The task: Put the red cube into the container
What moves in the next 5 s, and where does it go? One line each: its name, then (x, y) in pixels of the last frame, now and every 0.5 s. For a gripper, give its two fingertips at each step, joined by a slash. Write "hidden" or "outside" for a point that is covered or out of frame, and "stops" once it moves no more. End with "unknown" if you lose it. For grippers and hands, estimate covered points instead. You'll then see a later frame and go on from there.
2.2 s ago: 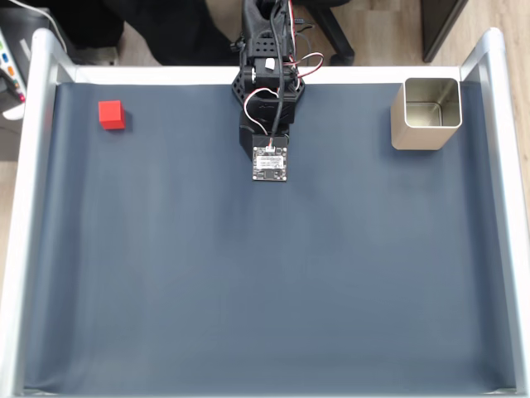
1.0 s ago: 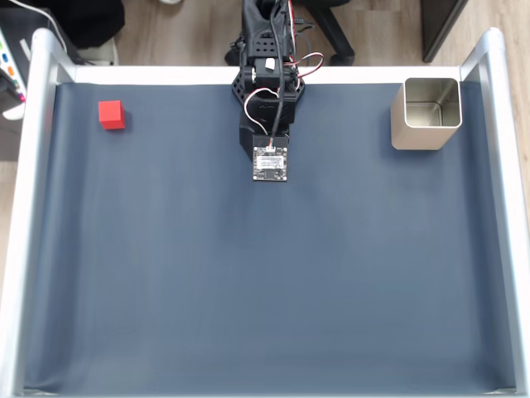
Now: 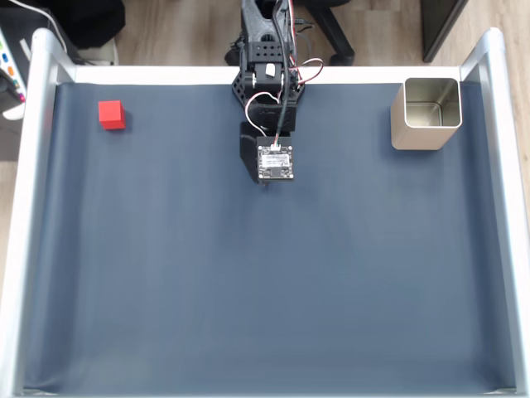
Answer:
red cube: (112, 115) (112, 115) (112, 115) (112, 115) (112, 115) (112, 115) (112, 115) (111, 114) (109, 109) (106, 128) (159, 197)
gripper: (261, 186)/(261, 186) (254, 216)/(254, 216) (189, 212)/(191, 213) (122, 155)/(122, 156) (113, 102)/(113, 103) (108, 99)/(114, 125) (109, 99)/(113, 130) (106, 103)/(110, 133) (102, 104)/(104, 121) (99, 112)/(100, 126) (135, 204)/(146, 216)

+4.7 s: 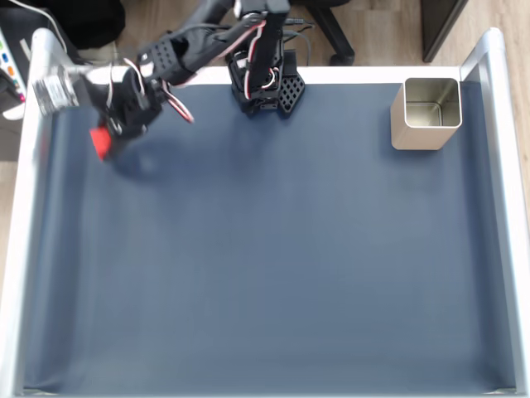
red cube: (104, 142) (196, 234) (344, 222) (428, 156) (443, 113) (440, 95) (440, 95) (428, 106) (417, 118) (415, 120) hidden
gripper: (95, 138)/(99, 152) (184, 235)/(199, 242) (328, 231)/(346, 227) (415, 167)/(428, 155) (432, 120)/(442, 107) (431, 102)/(439, 88) (431, 102)/(440, 88) (425, 104)/(437, 85) (426, 104)/(438, 83) (426, 103)/(439, 82) (422, 134)/(422, 134)

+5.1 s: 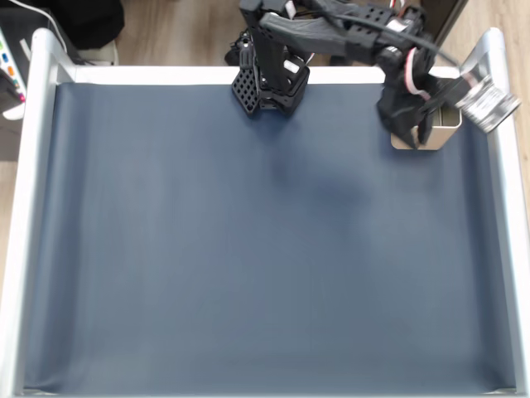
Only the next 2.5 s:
gripper: (414, 144)/(414, 144) (336, 201)/(336, 201) (265, 208)/(265, 208) (257, 204)/(257, 204) (258, 184)/(258, 184) (260, 166)/(260, 166)

